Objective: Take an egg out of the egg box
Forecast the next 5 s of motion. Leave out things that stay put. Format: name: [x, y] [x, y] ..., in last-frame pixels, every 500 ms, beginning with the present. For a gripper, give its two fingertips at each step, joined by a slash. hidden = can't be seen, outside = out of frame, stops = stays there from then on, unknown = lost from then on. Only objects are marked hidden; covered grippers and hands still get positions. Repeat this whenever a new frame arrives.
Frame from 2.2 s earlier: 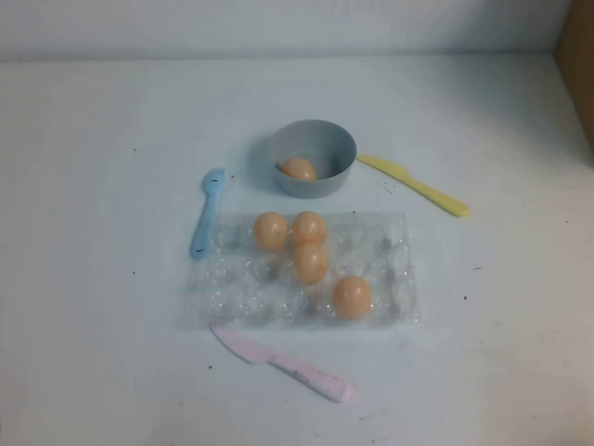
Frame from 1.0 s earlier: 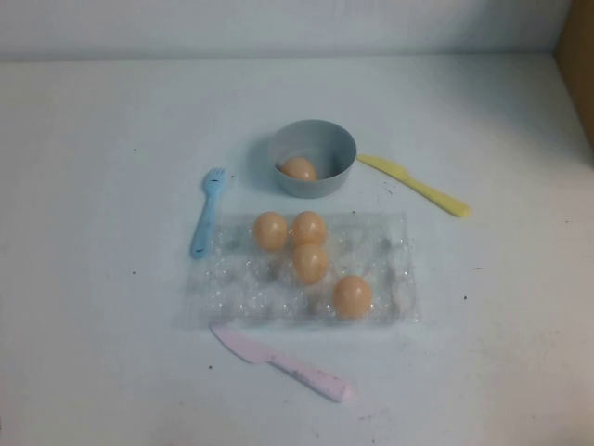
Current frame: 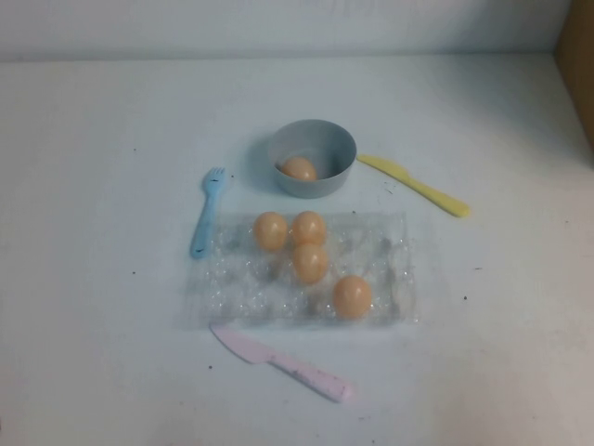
brown egg: [352, 296] [352, 296] [352, 296] [352, 296] [352, 296] [352, 296] [352, 294] [355, 282] [359, 273] [359, 282] [359, 291]
robot's right gripper: outside outside [569, 203]/[569, 203] [413, 258]/[426, 220] [358, 302]/[359, 255] [346, 316]/[345, 270] [349, 316]/[347, 276] [352, 301]/[350, 267] [357, 292]/[355, 257] [354, 300]/[353, 266] [356, 310]/[357, 272]

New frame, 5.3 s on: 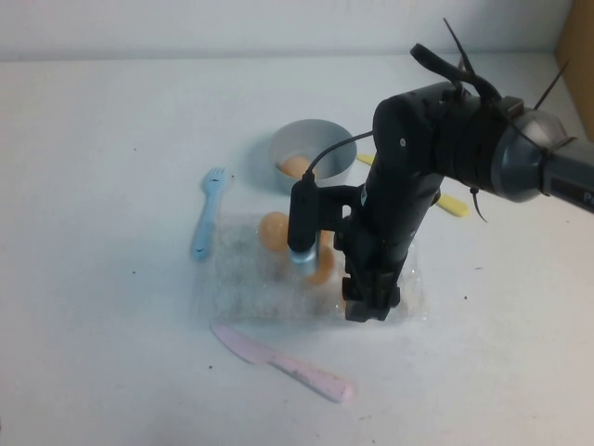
brown egg: [359, 296] [358, 296] [363, 275] [343, 170] [320, 151] [326, 154] [329, 158] [332, 162] stops
robot's right gripper: [355, 314]/[355, 276] [353, 309]/[354, 277] [358, 291]/[359, 261] [335, 173]/[350, 143] [313, 141]/[335, 123] [322, 145]/[354, 122] [328, 107]/[328, 107] [481, 180]/[481, 180] [570, 309]/[570, 309] outside outside

